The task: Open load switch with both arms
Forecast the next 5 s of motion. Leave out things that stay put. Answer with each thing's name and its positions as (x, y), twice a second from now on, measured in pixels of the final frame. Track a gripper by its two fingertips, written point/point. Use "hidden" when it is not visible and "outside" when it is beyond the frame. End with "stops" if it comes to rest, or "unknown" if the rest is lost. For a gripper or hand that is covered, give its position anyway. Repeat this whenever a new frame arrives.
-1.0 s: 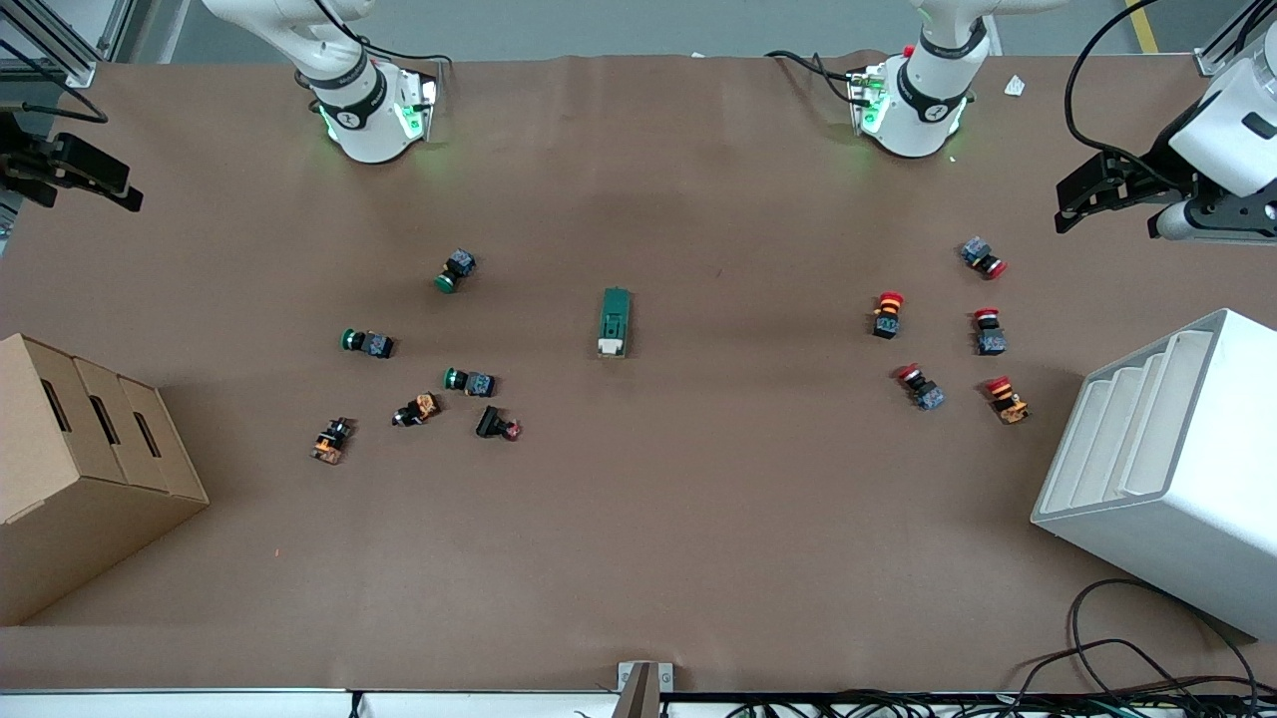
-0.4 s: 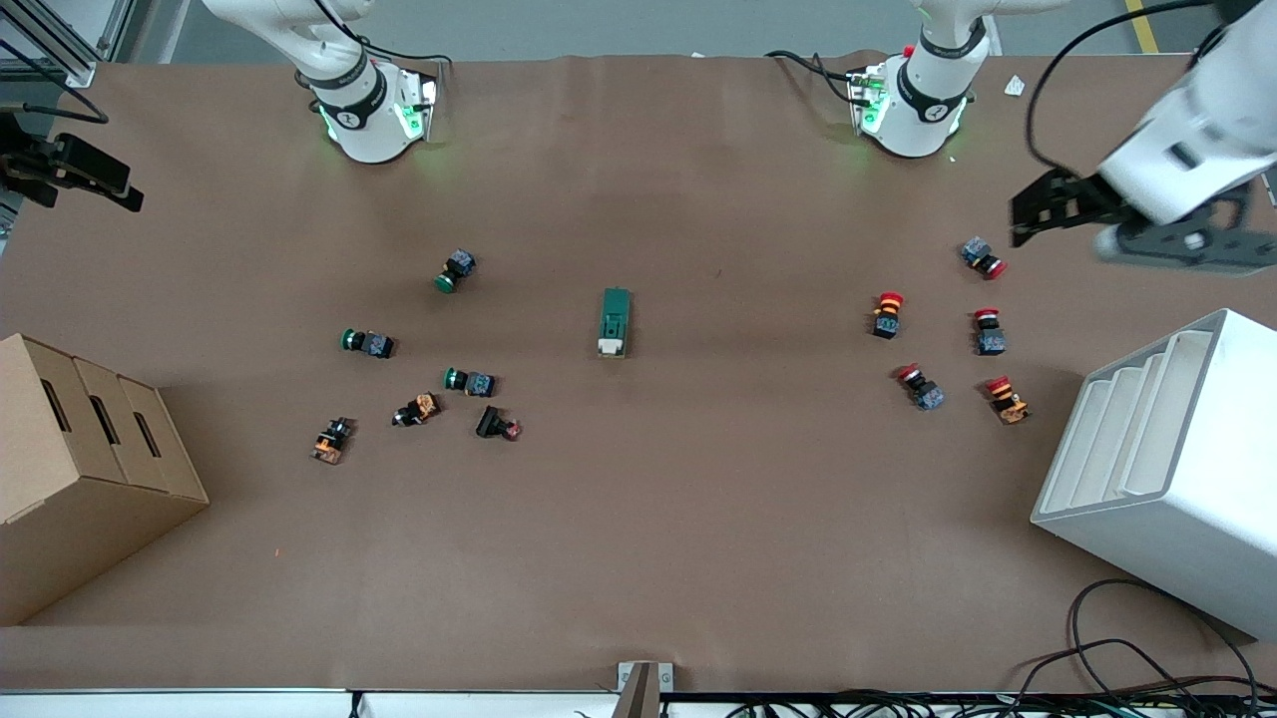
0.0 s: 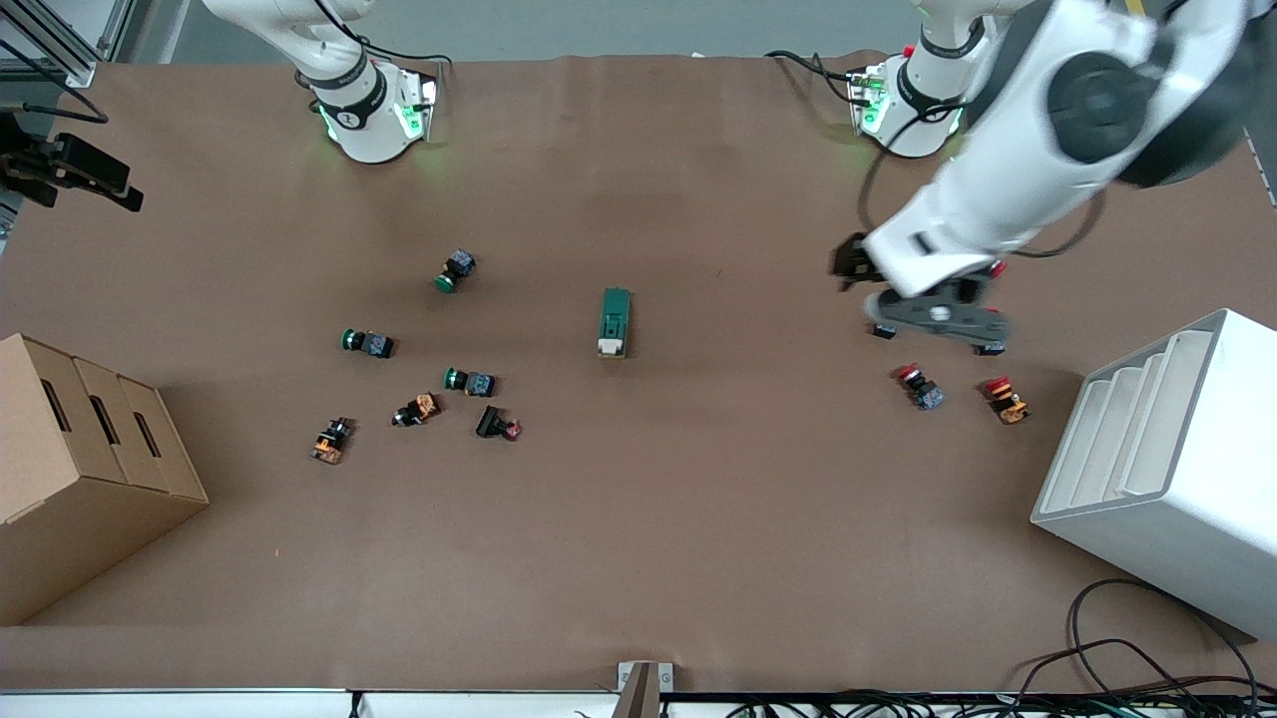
robot's left gripper: (849, 285)/(922, 300) (686, 269)/(750, 268) (619, 286)/(675, 276) (594, 286)/(644, 276) (589, 305)/(637, 300) stops
robot's right gripper: (58, 200)/(138, 203) (58, 204)/(138, 207) (95, 262)/(170, 267) (159, 284)/(231, 298) (337, 298)/(395, 332) (454, 308)/(495, 355) (557, 325)/(575, 377) (596, 317)/(610, 366) (595, 294)/(610, 343) (598, 259)/(615, 309) (593, 246)/(612, 294)

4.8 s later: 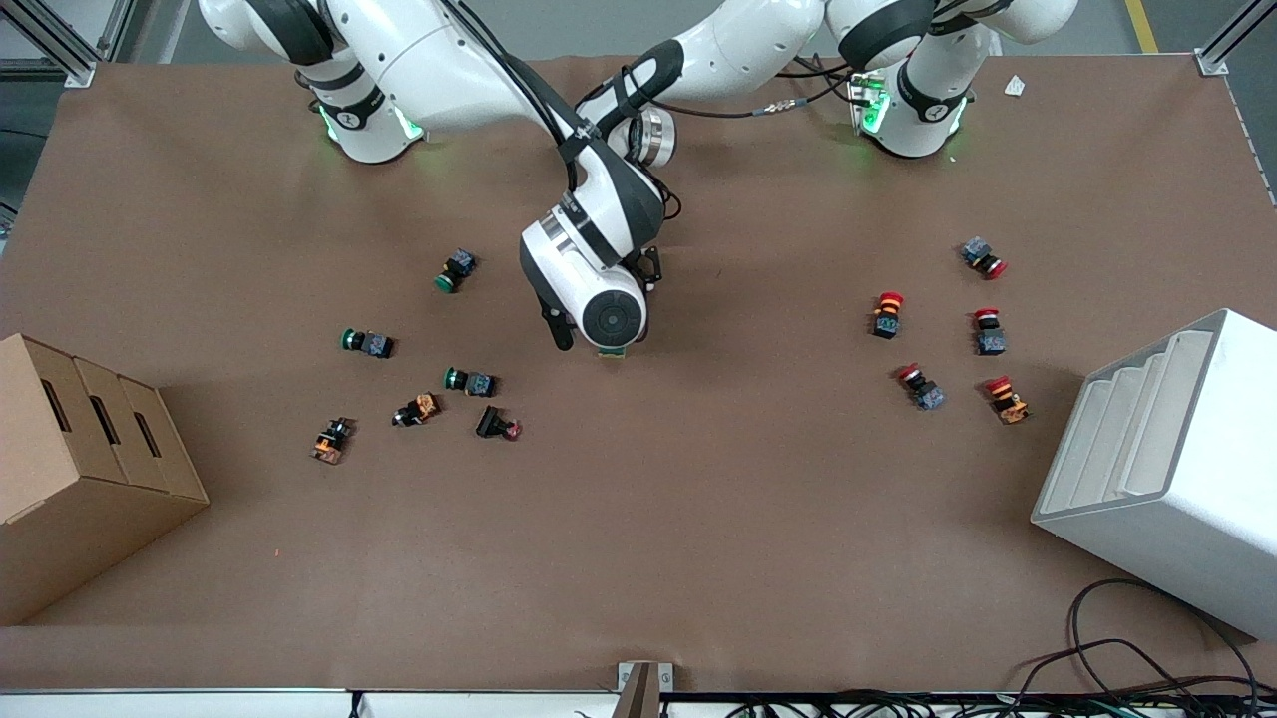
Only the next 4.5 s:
robot's left gripper: (595, 307)/(643, 307) (595, 307)/(643, 307) (595, 307)/(643, 307) (594, 309)/(642, 307) (580, 316)/(629, 305) (584, 327)/(638, 310) (677, 361)/(744, 344) (839, 383)/(918, 373) (1003, 332)/(1090, 331) (1072, 267)/(1158, 268)
robot's right gripper: (593, 249)/(611, 297) (594, 249)/(613, 295) (554, 288)/(584, 333) (400, 336)/(454, 369) (215, 367)/(284, 374) (123, 361)/(195, 360) (113, 349)/(188, 348) (108, 333)/(184, 332) (99, 293)/(177, 291) (70, 240)/(153, 238)

